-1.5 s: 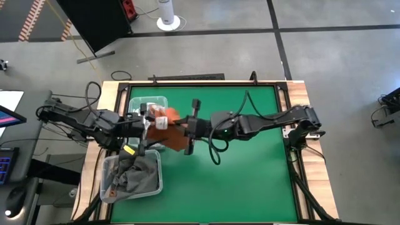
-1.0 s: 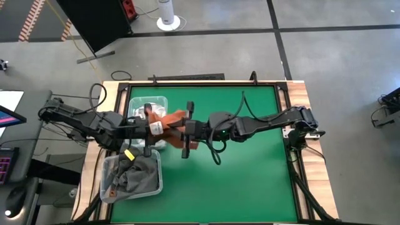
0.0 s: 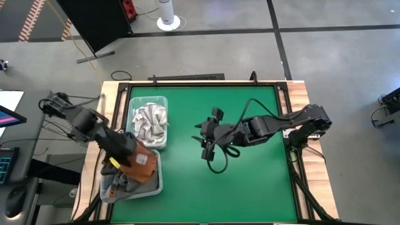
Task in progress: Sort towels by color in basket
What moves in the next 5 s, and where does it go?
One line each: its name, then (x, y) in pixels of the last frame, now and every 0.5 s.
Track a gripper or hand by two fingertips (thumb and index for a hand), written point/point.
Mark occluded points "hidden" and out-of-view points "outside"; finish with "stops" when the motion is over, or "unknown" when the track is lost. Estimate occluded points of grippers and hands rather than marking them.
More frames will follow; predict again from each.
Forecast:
orange towel: (138, 164) (138, 166) (138, 169) (138, 172) (141, 173) (141, 173) (141, 173) (138, 174) (134, 173) (134, 174) (131, 173)
robot's left gripper: (130, 167)/(130, 167) (129, 173)/(129, 173) (139, 172)/(139, 172) (145, 172)/(143, 173) (143, 172)/(136, 177) (141, 168)/(133, 174) (145, 173)/(138, 183) (144, 177)/(139, 183) (143, 175)/(138, 179) (151, 171)/(146, 177) (147, 174)/(142, 179)
robot's right gripper: (192, 137)/(195, 127) (205, 140)/(208, 132) (203, 143)/(206, 134) stops

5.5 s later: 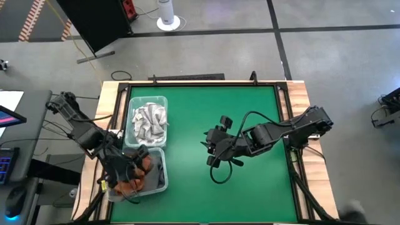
robot's left gripper: (147, 173)/(142, 178) (140, 183)/(135, 187) (140, 180)/(135, 185) (149, 162)/(147, 169) (145, 140)/(144, 147) (146, 129)/(146, 135) (153, 131)/(152, 137) (156, 136)/(155, 142) (156, 140)/(155, 146) stops
robot's right gripper: (201, 143)/(204, 135) (202, 145)/(204, 136) (201, 144)/(204, 135) (206, 141)/(209, 132) (222, 138)/(225, 131) (231, 121)/(233, 116) (245, 114)/(246, 110) (252, 118)/(252, 114) (251, 121)/(252, 117) stops

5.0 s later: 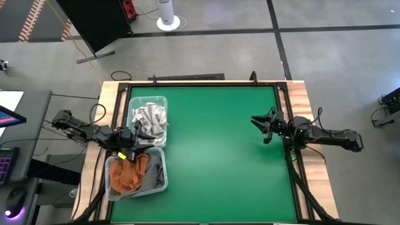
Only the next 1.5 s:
human hand: outside outside (0, 218)/(1, 202) (0, 204)/(7, 193)

